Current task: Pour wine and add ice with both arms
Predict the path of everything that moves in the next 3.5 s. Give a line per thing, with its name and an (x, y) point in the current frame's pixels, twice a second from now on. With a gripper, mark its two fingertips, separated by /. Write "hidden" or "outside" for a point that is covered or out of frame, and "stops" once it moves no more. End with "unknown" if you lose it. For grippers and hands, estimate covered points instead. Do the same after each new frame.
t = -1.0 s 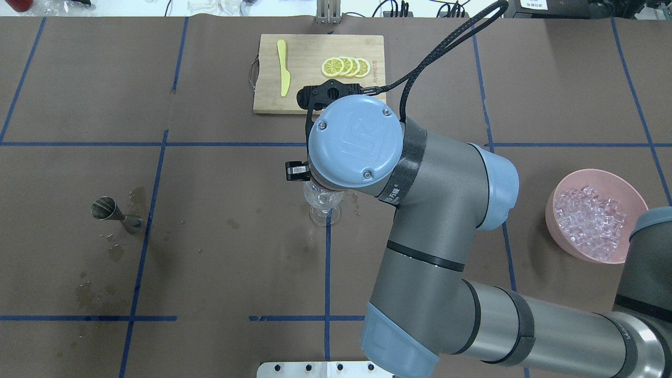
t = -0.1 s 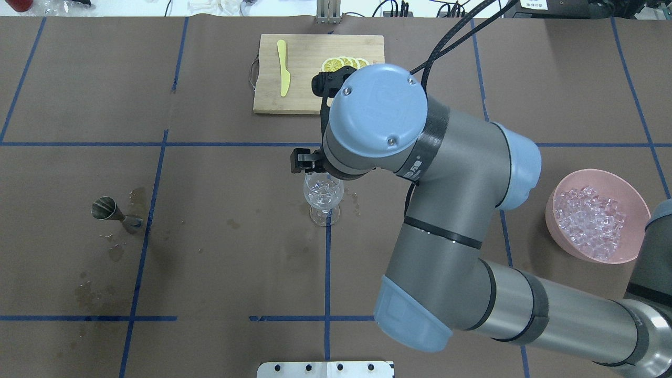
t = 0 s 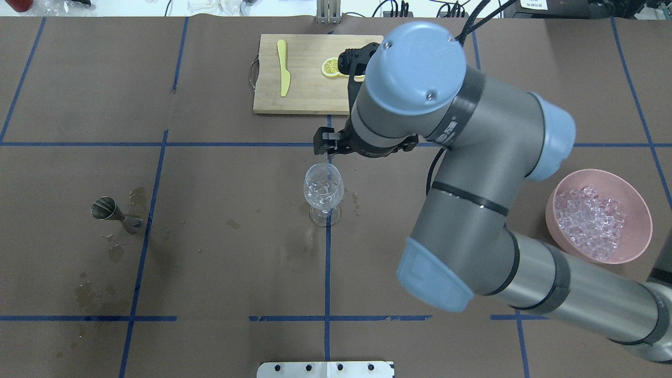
robot's right gripper: (327, 151)/(378, 149) (457, 107)/(502, 96) (608, 108)/(647, 90) outside outside outside stops

